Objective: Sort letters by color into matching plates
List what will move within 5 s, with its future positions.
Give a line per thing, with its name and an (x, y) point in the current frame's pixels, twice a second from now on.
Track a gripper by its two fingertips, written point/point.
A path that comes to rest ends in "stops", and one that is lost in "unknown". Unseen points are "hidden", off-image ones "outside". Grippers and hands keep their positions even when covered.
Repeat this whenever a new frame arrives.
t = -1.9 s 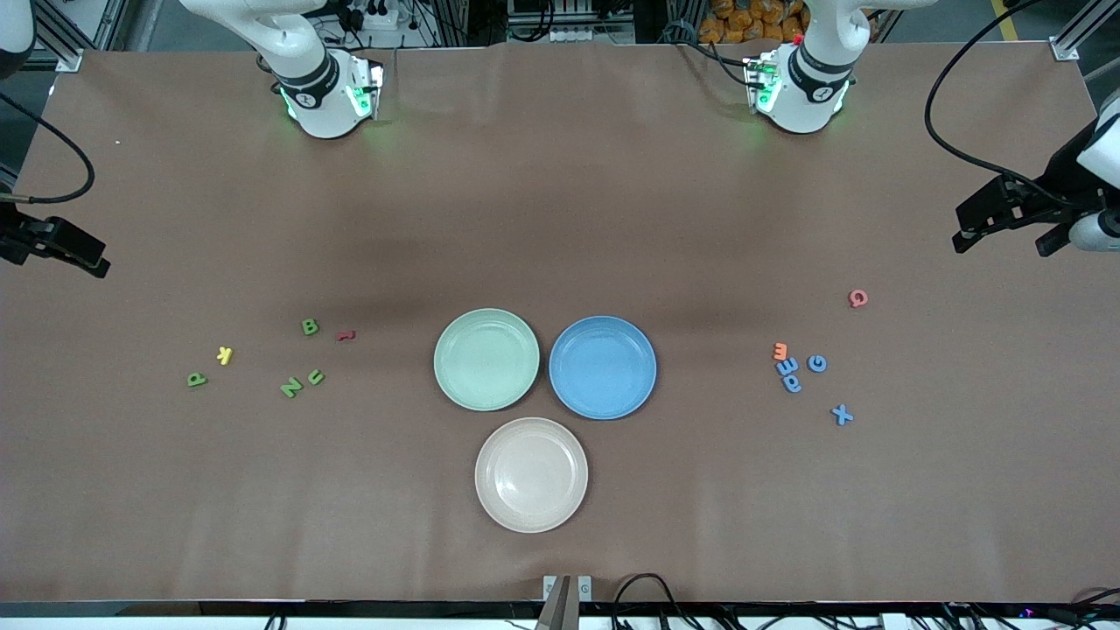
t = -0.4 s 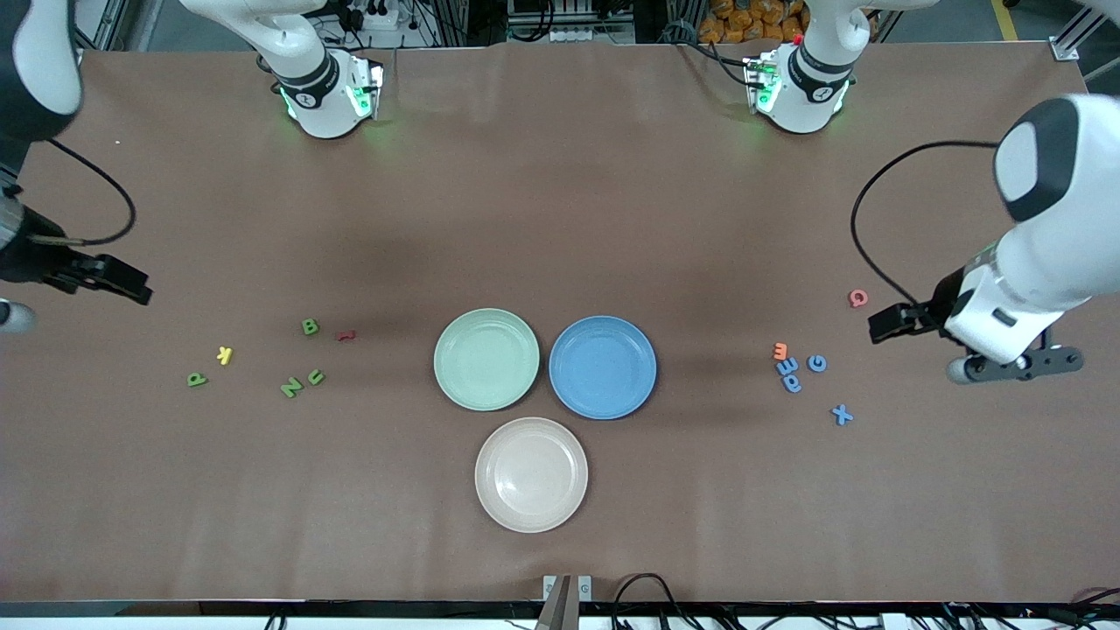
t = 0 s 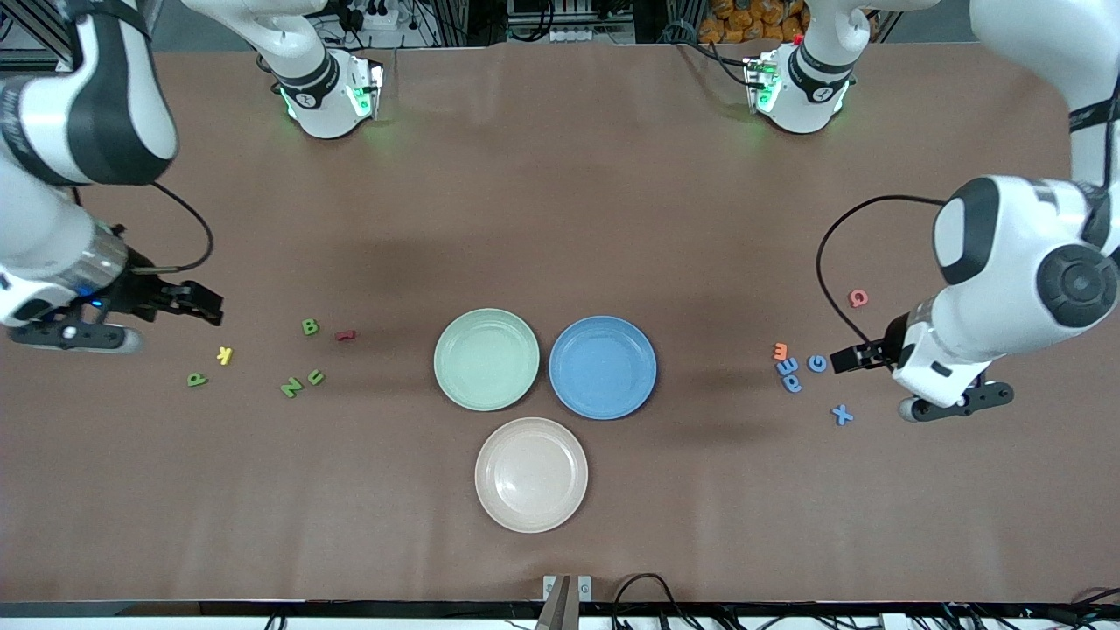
blue letter P: (791, 383) (791, 383) (791, 383) (791, 383) hidden hidden hidden hidden (786, 396) (726, 382) (665, 368)
robot's left gripper: (838, 368)/(893, 355) (818, 388)/(864, 367) (796, 400)/(836, 376) (782, 398)/(819, 374) (770, 393)/(807, 370) (770, 395)/(806, 371) (768, 394)/(803, 372) (781, 393)/(793, 387) (783, 399)/(794, 393) (752, 398)/(763, 391) (667, 372)/(679, 365)
robot's right gripper: (159, 317)/(220, 320) (224, 321)/(278, 320) (240, 320)/(289, 320) (254, 332)/(300, 332) (269, 332)/(313, 333) (276, 329)/(319, 329) (282, 324)/(324, 324) (289, 323)/(328, 323) (299, 326)/(321, 326) stops

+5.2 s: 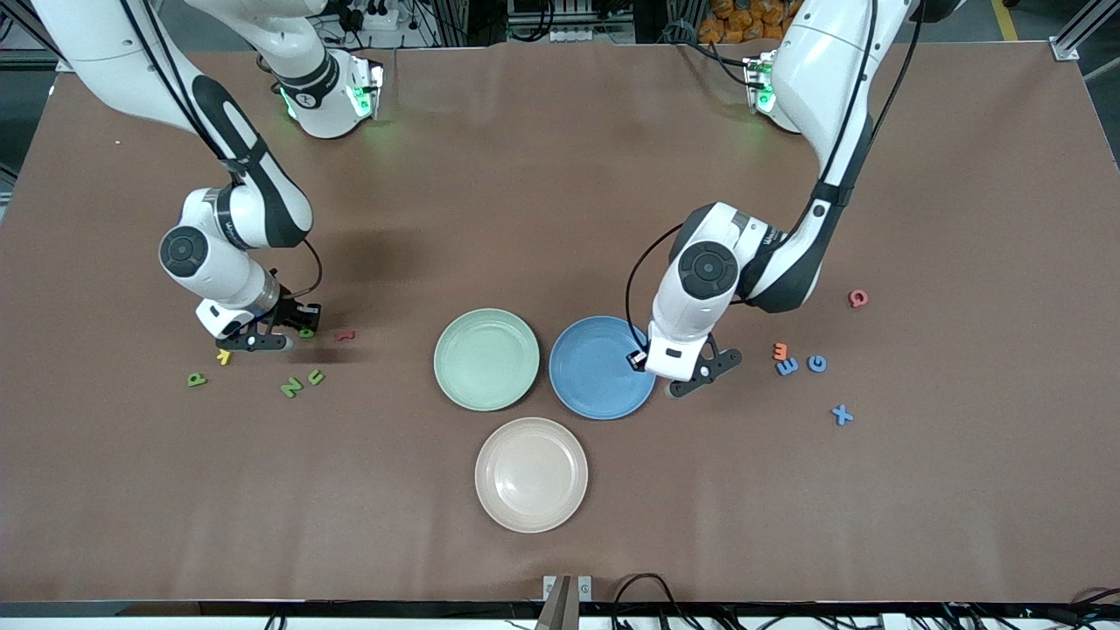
green letter B: (306, 329) (306, 329) (306, 332) (306, 337) (320, 340) (363, 336) (418, 327) (469, 322) (481, 335) (487, 347) (487, 347)
robot's left gripper: (649, 366)/(661, 359) (631, 369)/(643, 363) (617, 369)/(639, 361) (626, 382)/(669, 365) (685, 393)/(729, 375) (756, 398)/(800, 382) (768, 382)/(813, 366) (797, 371)/(837, 352) (770, 369)/(808, 348) stops
robot's right gripper: (302, 327)/(314, 327) (302, 327)/(314, 327) (303, 328)/(315, 328) (301, 332)/(313, 331) (310, 336)/(323, 335) (356, 334)/(370, 332) (404, 329)/(418, 326) (452, 328)/(466, 325) (468, 335)/(491, 330) (427, 350)/(475, 341) (346, 373)/(396, 370)

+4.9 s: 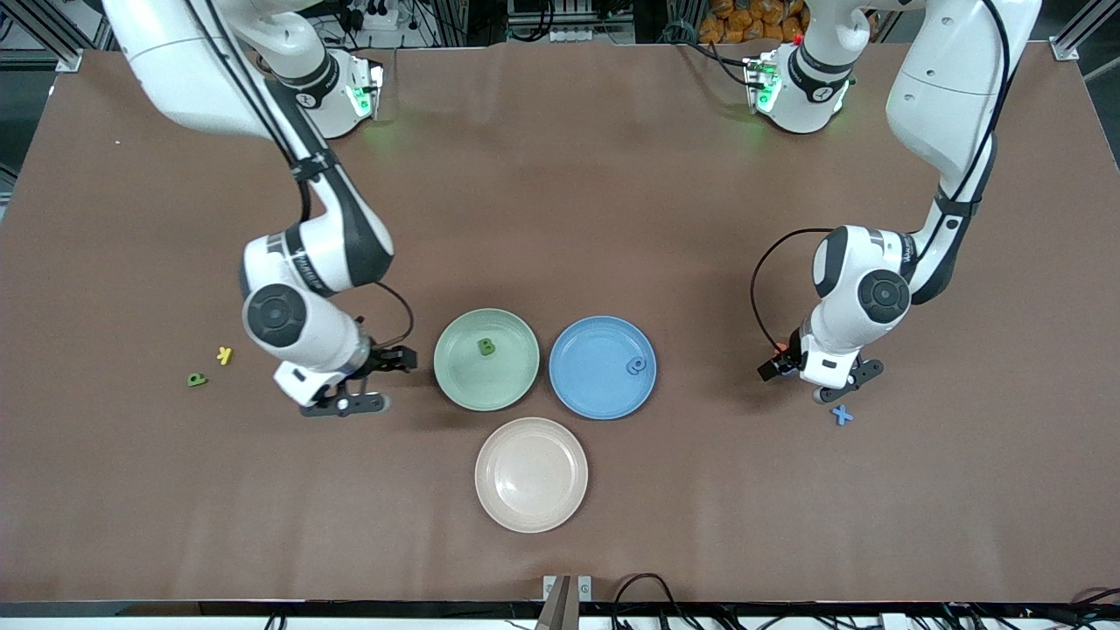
blue letter E: (786, 366) hidden hidden hidden hidden (641, 366) (628, 369) (619, 378) stops
robot's left gripper: (767, 375)/(803, 355) (780, 373)/(796, 364) (780, 375)/(796, 366) (762, 381)/(778, 371) (695, 376)/(710, 364) (636, 367)/(651, 354) (626, 368)/(643, 352) (620, 373)/(653, 343) (674, 382)/(711, 355) (739, 390)/(781, 369) (776, 367)/(824, 360)
robot's right gripper: (354, 372)/(404, 368) (277, 382)/(326, 387) (232, 378)/(276, 393) (226, 380)/(261, 407) (242, 386)/(267, 420) (264, 383)/(286, 418) (275, 375)/(296, 409) (279, 380)/(295, 406) (283, 387)/(292, 401) (284, 388)/(293, 400) (289, 384)/(302, 392)

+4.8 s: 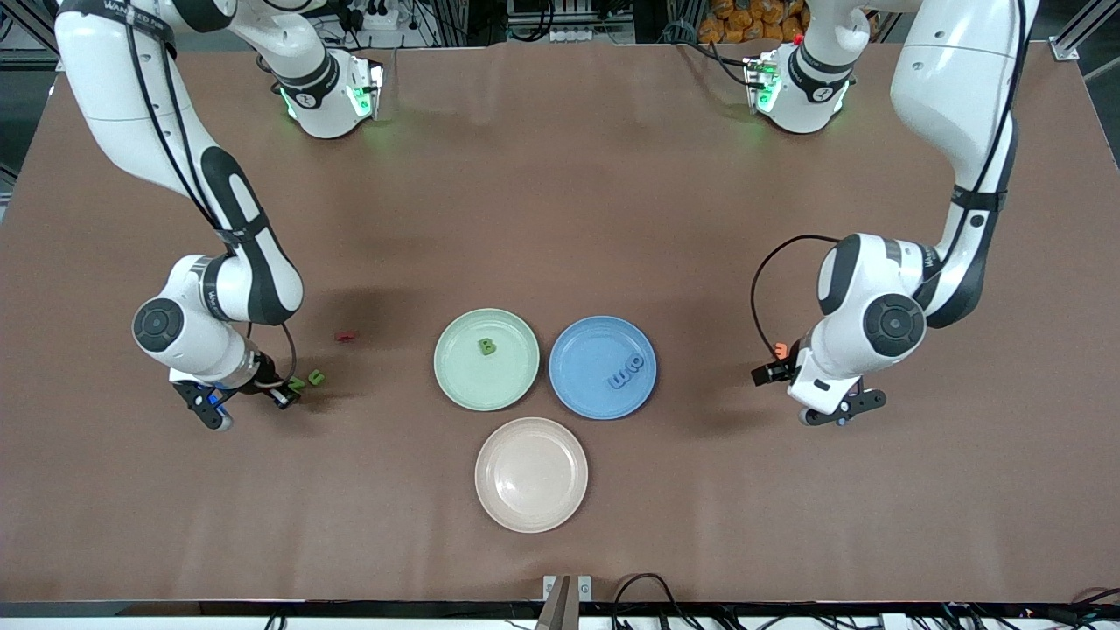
green letter N: (296, 385) (300, 380) (316, 380) (373, 368) (427, 351) (458, 347) stops
robot's left gripper: (762, 379)/(808, 365) (786, 360)/(836, 356) (821, 347)/(872, 347) (828, 324)/(879, 325) (836, 306)/(889, 306) (836, 322)/(886, 319) (826, 349)/(873, 344) (806, 357)/(852, 356) (806, 365)/(852, 366) (803, 371)/(848, 372) (797, 369)/(843, 370)
robot's right gripper: (285, 388)/(295, 399) (285, 382)/(300, 388) (297, 384)/(314, 388) (356, 376)/(374, 377) (406, 362)/(424, 360) (440, 354)/(458, 351) (446, 353)/(473, 349) (414, 356)/(462, 352) (335, 379)/(383, 386) (302, 378)/(343, 402) (291, 381)/(321, 414)

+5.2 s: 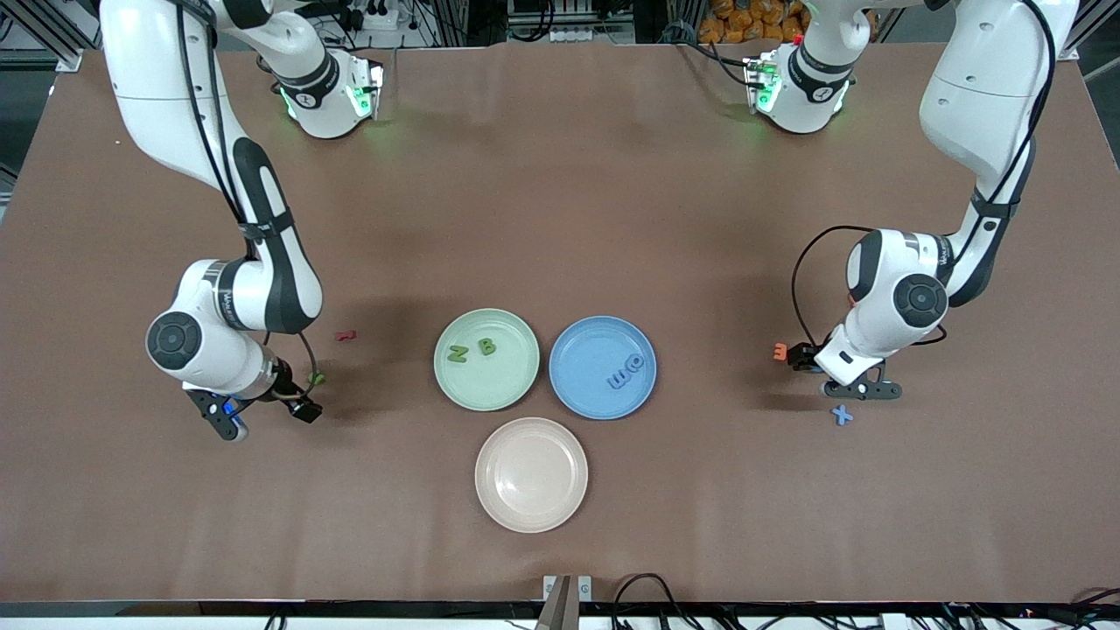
green letter U: (315, 376) (315, 376) (315, 376) hidden hidden hidden hidden hidden hidden (465, 352) (468, 355)
robot's left gripper: (797, 367)/(842, 368) (810, 370)/(832, 371) (813, 370)/(830, 370) (784, 373)/(801, 371) (726, 369)/(743, 365) (669, 356)/(685, 351) (624, 348)/(641, 342) (602, 346)/(626, 338) (650, 373)/(693, 356) (747, 409)/(788, 387) (825, 419)/(865, 397)
robot's right gripper: (289, 377)/(317, 410) (290, 371)/(316, 403) (294, 365)/(321, 397) (307, 371)/(326, 390) (312, 376)/(320, 384) (314, 367)/(324, 372) (307, 373)/(320, 375) (349, 372)/(362, 371) (393, 365)/(406, 363) (431, 362)/(445, 358) (460, 360)/(473, 355)

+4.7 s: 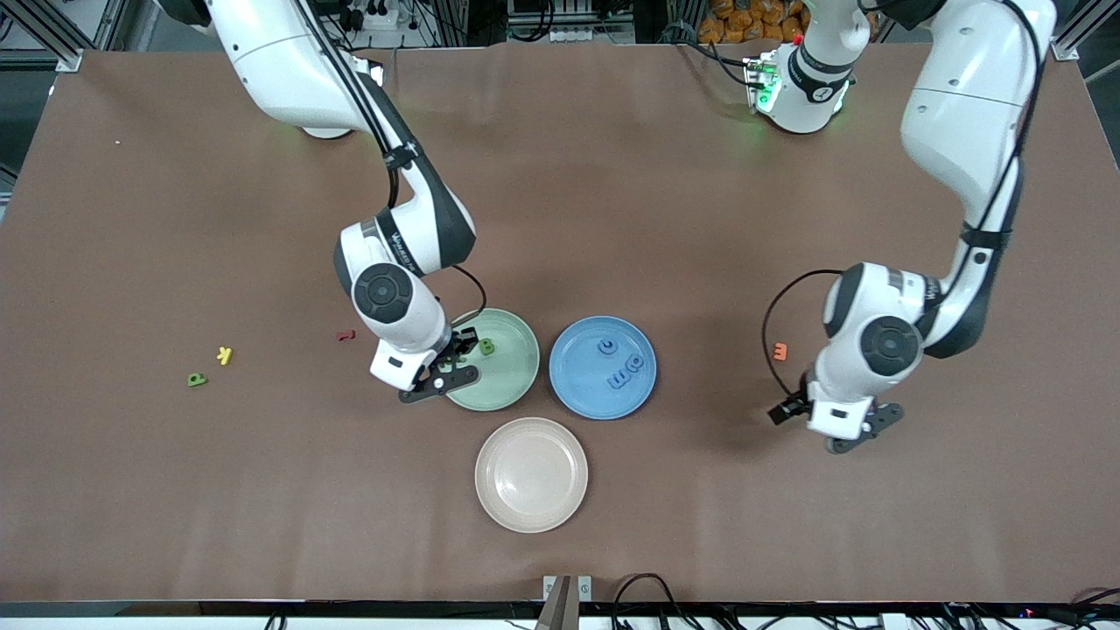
blue letter X: hidden hidden (842, 415) hidden hidden hidden hidden hidden (660, 382) (635, 368) (604, 350)
robot's left gripper: (778, 415)/(818, 391) (826, 419)/(867, 397) (822, 416)/(861, 395) (826, 419)/(865, 398) (830, 421)/(856, 405) (838, 420)/(849, 413) (820, 426)/(831, 419) (745, 414)/(755, 405) (679, 390)/(689, 382) (637, 368)/(649, 361) (624, 360)/(636, 353)
robot's right gripper: (444, 362)/(457, 357) (459, 361)/(477, 353) (430, 367)/(477, 351) (348, 393)/(399, 378) (259, 405)/(312, 397) (174, 406)/(228, 400) (113, 396)/(167, 395) (109, 393)/(154, 412) (125, 398)/(147, 435) (144, 392)/(154, 434) (160, 375)/(169, 416)

